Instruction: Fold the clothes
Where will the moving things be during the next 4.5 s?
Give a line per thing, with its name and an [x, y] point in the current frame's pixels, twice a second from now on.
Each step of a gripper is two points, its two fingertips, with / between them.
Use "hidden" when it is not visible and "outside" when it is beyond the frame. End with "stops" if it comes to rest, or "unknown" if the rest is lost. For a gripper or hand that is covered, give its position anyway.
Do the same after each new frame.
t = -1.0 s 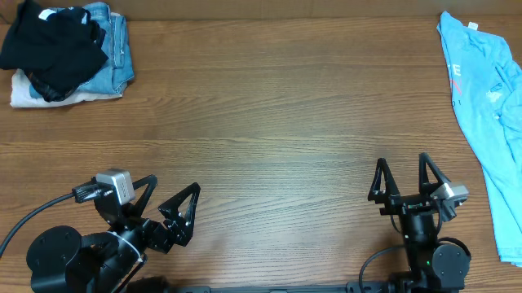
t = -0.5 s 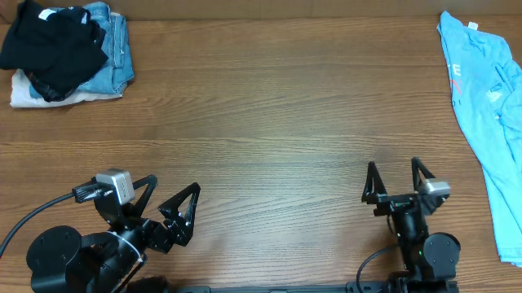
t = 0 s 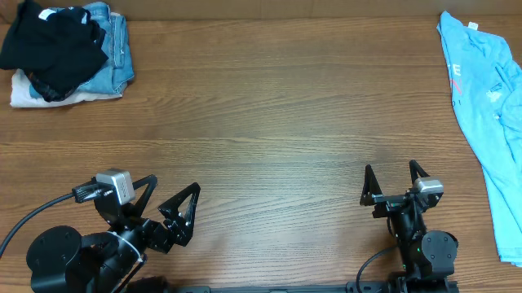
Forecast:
robot's left gripper: [155, 176]/[194, 182] [155, 176]/[194, 182] [156, 185]/[195, 188] [159, 166]/[201, 174] [141, 169]/[183, 170] [129, 176]/[170, 169] stops

